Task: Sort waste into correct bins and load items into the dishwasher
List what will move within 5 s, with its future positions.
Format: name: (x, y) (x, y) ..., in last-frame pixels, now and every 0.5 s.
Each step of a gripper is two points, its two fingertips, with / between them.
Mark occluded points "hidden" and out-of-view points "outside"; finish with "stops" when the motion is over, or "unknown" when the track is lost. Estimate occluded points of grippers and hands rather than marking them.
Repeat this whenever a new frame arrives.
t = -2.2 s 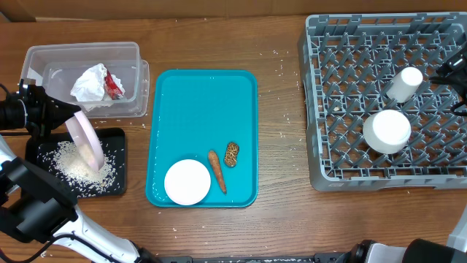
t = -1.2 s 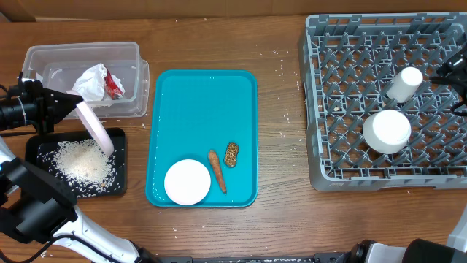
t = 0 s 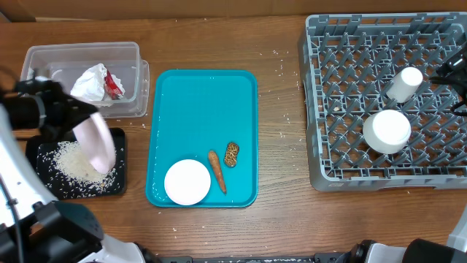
large pink plate: (94, 141) (158, 114) (192, 102) (191, 107) (191, 112) stops
robot's left gripper: (97, 109)/(97, 109) (212, 91)/(213, 91) (223, 104)/(227, 104) (198, 97)/(227, 95) (103, 91)/(144, 62) (70, 129)/(104, 99) (62, 131)/(92, 99) (49, 129)/(75, 93) (42, 147)/(61, 109) (60, 155)/(79, 118) (146, 120)/(180, 103)
robot's right gripper: (452, 67)/outside (452, 67)/outside (452, 67)/outside (452, 67)/outside (452, 67)/outside (452, 67)/outside (452, 67)/outside (413, 58)/(440, 89) (224, 131)/(254, 118) (200, 138)/(234, 131) (262, 75)/(298, 84)

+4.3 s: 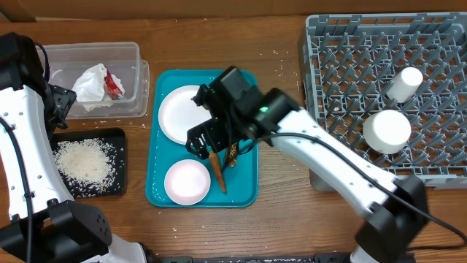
brown wrinkled food scrap: (231, 154) (231, 154) (231, 154) (231, 154) (231, 154) (231, 154) (230, 154) (230, 148) (165, 116) (144, 119) (143, 121)
robot's left gripper: (43, 149)/(62, 112) (100, 133)/(126, 102) (190, 120)/(229, 118) (228, 139)/(258, 146) (222, 148)/(252, 155) (216, 147)/(244, 154) (219, 152)/(236, 157) (223, 150)/(235, 153) (165, 112)/(179, 108) (75, 136)/(85, 124) (124, 113)/(140, 103)
robot's right gripper: (190, 149)/(219, 133) (224, 119)/(260, 117) (337, 54)/(368, 75) (388, 54)/(414, 82) stops

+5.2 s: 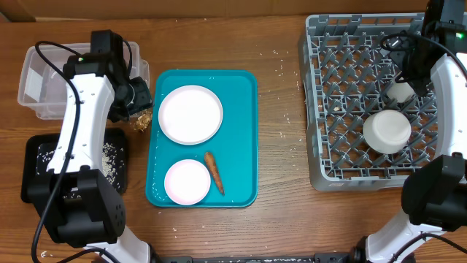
brown wrinkled food scrap: (143, 121) (143, 121) (143, 121) (141, 119) (141, 119) (141, 119) (141, 119) hidden hidden hidden (80, 152)
clear plastic bin: (81, 79) (81, 79) (80, 78) (75, 74) (66, 75) stops
robot's left gripper: (129, 114)/(148, 105) (130, 124)/(147, 117) (122, 110)/(139, 103) (108, 94)/(130, 83) (135, 109)/(157, 100) (129, 118)/(151, 110) (128, 121)/(150, 113) (135, 123)/(149, 117) (140, 120)/(146, 118) (129, 111)/(134, 108) (80, 144)/(84, 139)

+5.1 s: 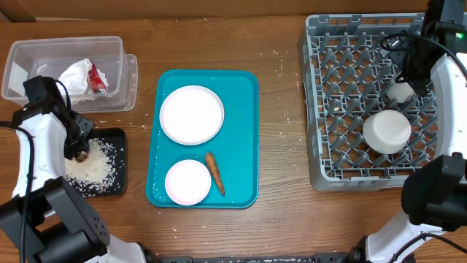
large pink plate: (192, 115) (192, 115) (192, 115) (192, 115) (192, 115) (192, 115) (192, 115) (193, 115) (211, 106) (270, 69) (342, 32)
brown wrinkled food scrap: (80, 152) (92, 150) (98, 148) (98, 148) hidden hidden hidden hidden hidden hidden hidden
robot's left gripper: (79, 148)/(86, 139) (104, 133)/(112, 122) (202, 133)/(234, 128) (143, 110)/(179, 97) (109, 112)/(143, 92) stops
robot's right gripper: (388, 54)/(414, 82) (388, 54)/(414, 82) (388, 54)/(414, 82) (388, 54)/(414, 82) (303, 58)/(330, 79) (218, 109)/(248, 112) (221, 116)/(240, 118) (224, 117)/(230, 118) (233, 117)/(233, 117) (295, 77)/(295, 77) (395, 43)/(395, 43)

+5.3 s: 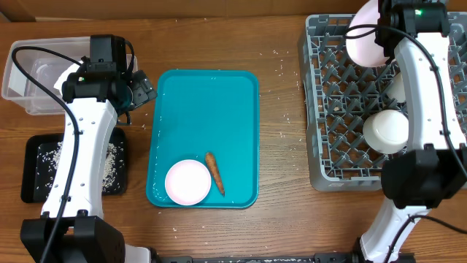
large pink plate: (374, 31) (379, 37) (376, 41) (371, 50) stops
carrot: (215, 172) (215, 172) (215, 172) (215, 172) (215, 172) (215, 172) (215, 172) (216, 173) (217, 174) (223, 168) (222, 167)
robot's right gripper: (414, 45)/(414, 45) (418, 44)/(418, 44) (411, 46)/(411, 46) (362, 53)/(399, 58) (300, 72)/(337, 82) (224, 117)/(256, 116) (198, 146)/(229, 143) (204, 164)/(228, 163) (212, 168)/(228, 168) (228, 152)/(239, 154) (259, 105)/(279, 110)

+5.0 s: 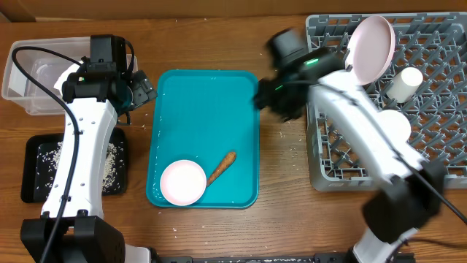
carrot: (222, 167) (222, 167) (222, 167) (222, 167) (222, 167) (221, 167) (220, 167) (220, 167) (220, 167) (216, 166) (212, 162)
small pink bowl: (183, 183) (183, 183) (183, 183) (183, 183) (181, 183) (185, 159) (206, 99) (215, 91) stops
robot's left gripper: (110, 112)/(144, 91) (109, 107)/(143, 86) (154, 137)/(182, 116) (186, 171)/(201, 161) (186, 170)/(196, 160) (191, 160)/(191, 160) (197, 99)/(215, 83) (203, 125)/(224, 113) (206, 155)/(235, 158) (209, 169)/(221, 172) (184, 138)/(186, 138)
robot's right gripper: (259, 105)/(279, 110) (397, 60)/(426, 91) (406, 62)/(434, 94) stops

